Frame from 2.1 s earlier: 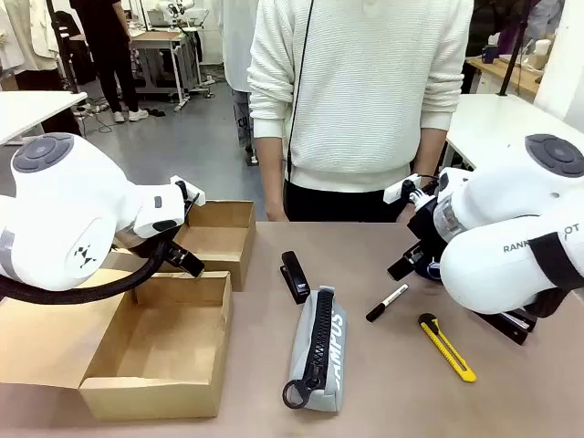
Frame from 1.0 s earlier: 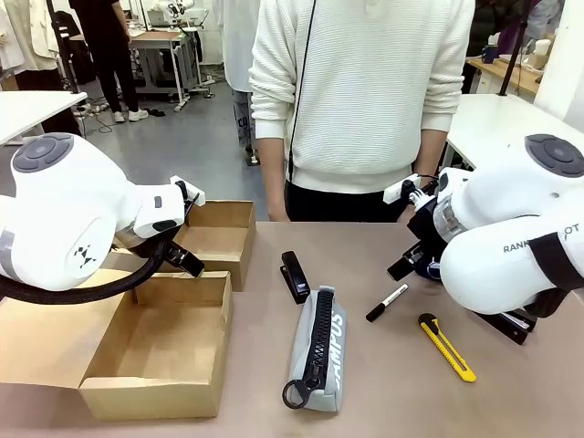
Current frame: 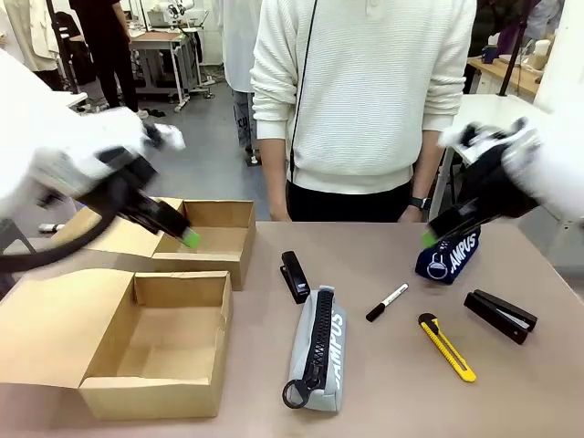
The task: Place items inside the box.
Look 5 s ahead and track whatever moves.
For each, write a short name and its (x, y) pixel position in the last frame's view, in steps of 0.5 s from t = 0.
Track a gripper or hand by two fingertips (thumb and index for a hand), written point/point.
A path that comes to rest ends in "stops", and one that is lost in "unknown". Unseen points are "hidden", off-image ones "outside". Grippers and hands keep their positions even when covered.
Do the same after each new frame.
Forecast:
yellow utility knife: (447, 348) (447, 348) (447, 348) (447, 348) (447, 348) (446, 347) (435, 323) (384, 246) (279, 238) (194, 232) (195, 236)
hand on the left: (293, 228)/(283, 243) (293, 228)/(283, 243) (293, 228)/(283, 243) (291, 228)/(281, 243) (289, 228)/(279, 242) (285, 226)/(276, 241) (286, 220)/(277, 233) (295, 203)/(288, 214) (243, 221)/(234, 231) (203, 236)/(190, 245) outside
hand on the right: (396, 227)/(403, 242) (396, 227)/(403, 242) (396, 227)/(403, 242) (390, 222)/(396, 236) (378, 216)/(377, 228) (407, 279)/(414, 298) (410, 303)/(420, 318) (385, 226)/(398, 242) (374, 216)/(381, 226) (365, 207)/(368, 214) outside
robot's left gripper: (194, 240)/(163, 228) outside outside outside stops
robot's right gripper: (466, 231)/(431, 239) outside outside outside outside/(572, 184) outside outside outside (566, 249)/(535, 219) (427, 264)/(385, 248) (451, 261)/(410, 243)

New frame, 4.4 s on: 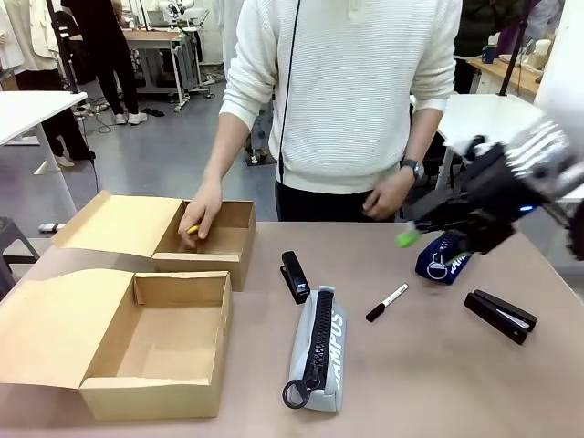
small black stapler: (295, 277) (295, 277) (295, 277) (286, 273) (272, 267) (258, 260) (243, 254) (229, 247) (215, 240) stops
hand on the left: (203, 236)/(190, 245) outside outside outside outside outside outside outside (225, 212)/(206, 225) (261, 220)/(248, 233) outside
hand on the right: (365, 207)/(368, 214) outside outside outside outside outside outside outside outside (379, 225)/(385, 239) (374, 225)/(381, 239)
robot's right gripper: (442, 262)/(401, 244) (452, 259)/(412, 240) (373, 263)/(326, 266) (326, 242)/(286, 253) (308, 260)/(272, 273) (318, 267)/(282, 278) (365, 230)/(323, 217) (365, 230)/(323, 217) (366, 237)/(324, 215) (399, 230)/(359, 214) (547, 237)/(519, 202)

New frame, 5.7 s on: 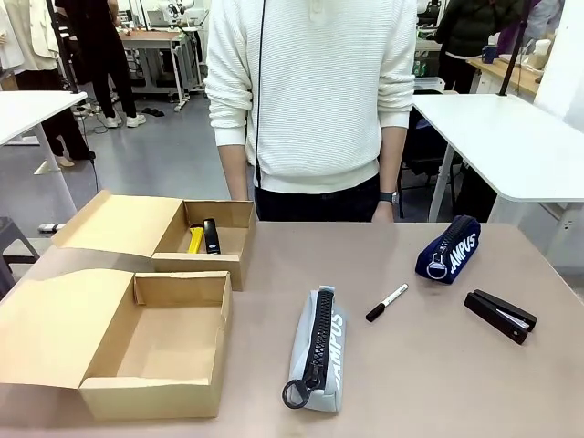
navy blue pencil case: (449, 251) (449, 251) (449, 251) (448, 251) (421, 233) (376, 202) (310, 181) (242, 200) (227, 223) (230, 232) (230, 235)
hand on the left: outside outside outside (276, 224)/(267, 239) (290, 212)/(282, 227) (312, 192)/(307, 206) (290, 163)/(280, 180) (239, 171)/(218, 179) (242, 200)/(215, 199) (253, 212)/(229, 219) (242, 219)/(224, 229)
hand on the right: (370, 224)/(378, 239) (371, 224)/(379, 239) (378, 227)/(387, 241) (419, 231)/(439, 242) (405, 216)/(429, 227) (356, 190)/(377, 202) (348, 177)/(358, 190) (384, 208)/(388, 221) (388, 226)/(396, 241) stops
robot's right gripper: outside outside outside outside/(580, 239) outside outside outside (542, 259)/(513, 267) (505, 289)/(478, 301) (493, 307)/(468, 320) (486, 312)/(478, 317)

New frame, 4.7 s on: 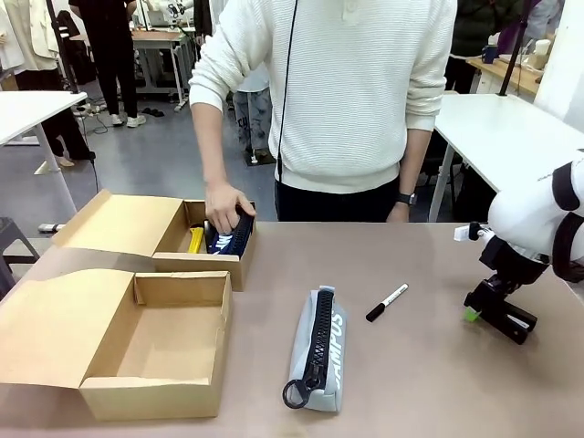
large black stapler: (501, 317) (501, 319) (500, 320) (524, 292) (535, 280) (457, 281) (287, 284) (221, 301) (184, 322) (156, 329) (149, 320)
white marker with black cap: (387, 303) (387, 303) (387, 303) (387, 303) (387, 303) (387, 303) (387, 303) (387, 303) (387, 303) (392, 285) (400, 257)
hand on the left: (254, 214)/(234, 227) (234, 222)/(218, 231) (250, 146)/(248, 162) outside outside outside outside outside outside outside outside
hand on the right: (385, 226)/(392, 241) (383, 226)/(391, 241) (379, 226)/(386, 241) (374, 225)/(381, 240) (373, 224)/(380, 239) (375, 226)/(383, 241) (376, 226)/(383, 241) (374, 246)/(379, 263) (370, 271)/(374, 290) (376, 270)/(381, 291) (388, 246)/(395, 268)
robot's right gripper: (489, 310)/(470, 319) (490, 311)/(480, 317) (492, 312)/(482, 319) (519, 290)/(503, 292) (525, 271)/(509, 274) (450, 271)/(429, 273) (286, 275)/(257, 273) (212, 311)/(185, 317) (169, 326)/(143, 332) (168, 320)/(142, 324) (163, 315)/(140, 313)

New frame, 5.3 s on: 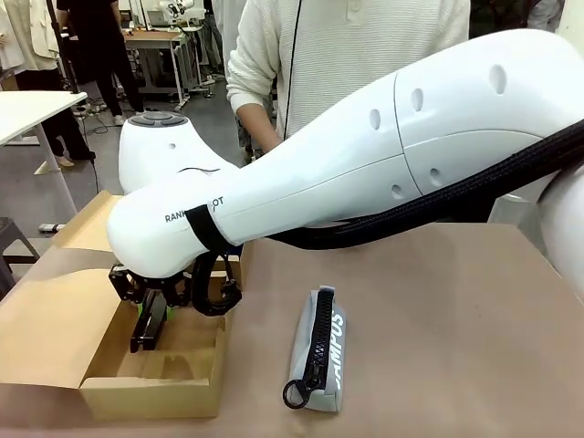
large black stapler: (150, 321) (156, 346) stops
hand on the left: outside outside outside outside outside (295, 204)/(289, 216) outside outside outside outside (241, 207)/(232, 215)
hand on the right: outside outside outside (397, 225)/(404, 239) outside outside outside (368, 222)/(376, 237) (352, 210)/(358, 224) (337, 198)/(339, 212) (310, 188)/(309, 203)
robot's right gripper: (167, 318)/(144, 315) (175, 319)/(138, 314) (181, 317)/(129, 311) (208, 295)/(150, 291) (327, 304)/(266, 292) (337, 290)/(278, 274) (552, 273)/(513, 218) (562, 299)/(552, 239) outside/(580, 225) outside/(581, 226) (550, 296)/(527, 237)

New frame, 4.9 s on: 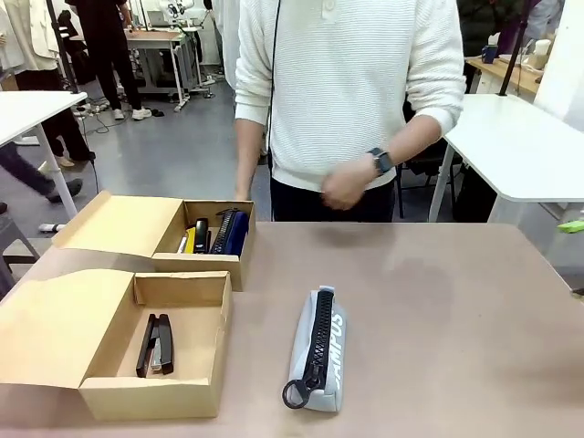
cardboard box with hinged lid: (164, 237) (178, 232) (192, 227) (200, 230) (203, 238) (204, 243) stops
hand on the left: (246, 212)/(238, 223) (220, 187)/(209, 186) (193, 161)/(180, 150) (205, 166)/(192, 155) (243, 190)/(231, 187) (255, 200)/(245, 204) (264, 212)/(255, 221) (273, 223)/(264, 235) outside outside outside
hand on the right: (324, 189)/(325, 202) (255, 185)/(245, 207) (187, 182)/(165, 212) (185, 197)/(168, 224) (226, 224)/(226, 242) (237, 241)/(242, 251) (293, 219)/(298, 229) (349, 193)/(353, 205) outside outside outside
robot's right gripper: (574, 295)/(558, 233) (450, 310)/(401, 264) (434, 316)/(381, 273) (382, 319)/(330, 284) (542, 279)/(509, 207) (554, 295)/(519, 227) (480, 337)/(427, 287) (384, 336)/(323, 312) (343, 341)/(288, 332) (342, 371)/(293, 364) (338, 367)/(302, 361)

